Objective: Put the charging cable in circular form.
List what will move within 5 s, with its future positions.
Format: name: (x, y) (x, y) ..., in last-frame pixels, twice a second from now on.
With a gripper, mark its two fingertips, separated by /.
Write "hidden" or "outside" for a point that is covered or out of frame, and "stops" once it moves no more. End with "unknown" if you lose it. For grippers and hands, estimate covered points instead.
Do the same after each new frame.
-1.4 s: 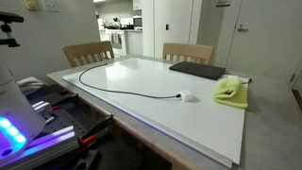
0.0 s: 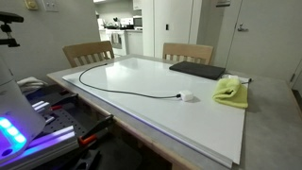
gripper: outside outside outside outside outside/(106, 7) (108, 9)/(99, 16) (111, 20)/(100, 25) (112, 26)/(100, 28) (111, 25)/(100, 28) (109, 32)/(97, 33) (106, 39)/(94, 39)

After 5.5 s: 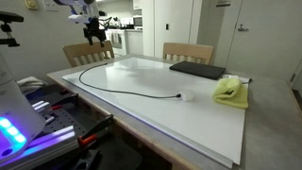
gripper: (103, 47)/(92, 45) (102, 48)/(92, 46) (99, 49)/(89, 47) (98, 54)/(87, 52) (100, 59)/(90, 56) (99, 62)/(89, 59) (100, 64)/(90, 61) (101, 64)/(92, 61) (102, 65)/(92, 62) stops

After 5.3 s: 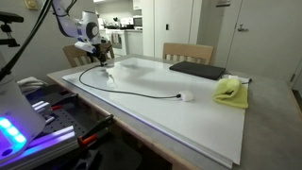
black charging cable: (118, 87) (118, 87) (118, 87) (118, 87) (118, 87) (118, 87) (119, 86) (121, 85) (121, 84) (124, 84) (126, 83)
gripper: (102, 66)/(93, 62) (99, 65)/(90, 61) (99, 67)/(90, 63) (99, 66)/(94, 64) (99, 66)/(98, 65) (99, 66)/(98, 65) (102, 60)/(102, 60) (111, 56)/(111, 56) (111, 56)/(111, 56) (122, 55)/(122, 55) (126, 55)/(126, 55)

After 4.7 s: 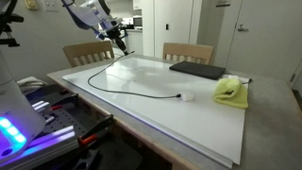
black charging cable: (126, 83) (126, 84) (126, 84) (127, 85) (128, 85) (128, 86) (128, 86) (129, 86) (131, 86) stops
gripper: (127, 55)/(127, 55) (126, 55)/(126, 55) (127, 59)/(127, 59) (133, 63)/(133, 63) (135, 65)/(136, 65) (135, 66)/(135, 66) (136, 66)/(136, 66) (138, 67)/(139, 67) (142, 70)/(142, 70) (140, 72)/(141, 72) (139, 72)/(140, 72)

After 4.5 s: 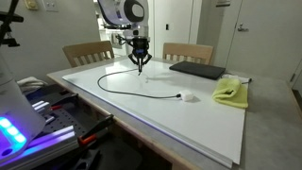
gripper: (140, 72)/(141, 72) (140, 72)/(140, 72) (138, 74)/(139, 74) (143, 78)/(144, 78) (140, 77)/(140, 78) (143, 77)/(143, 77) (142, 80)/(143, 80) (140, 78)/(144, 81) (133, 74)/(146, 79) (141, 70)/(157, 72) (145, 71)/(163, 73)

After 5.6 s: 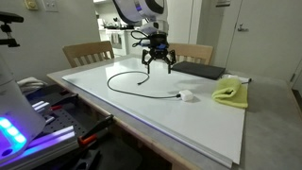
gripper: (150, 74)/(168, 73) (154, 74)/(172, 73) (154, 74)/(172, 73) (162, 72)/(178, 72) (179, 71)/(189, 71) (182, 71)/(190, 72) (183, 75)/(188, 75) (186, 86)/(188, 85) (183, 89)/(184, 85) (195, 89)/(192, 84) (194, 88)/(189, 82)

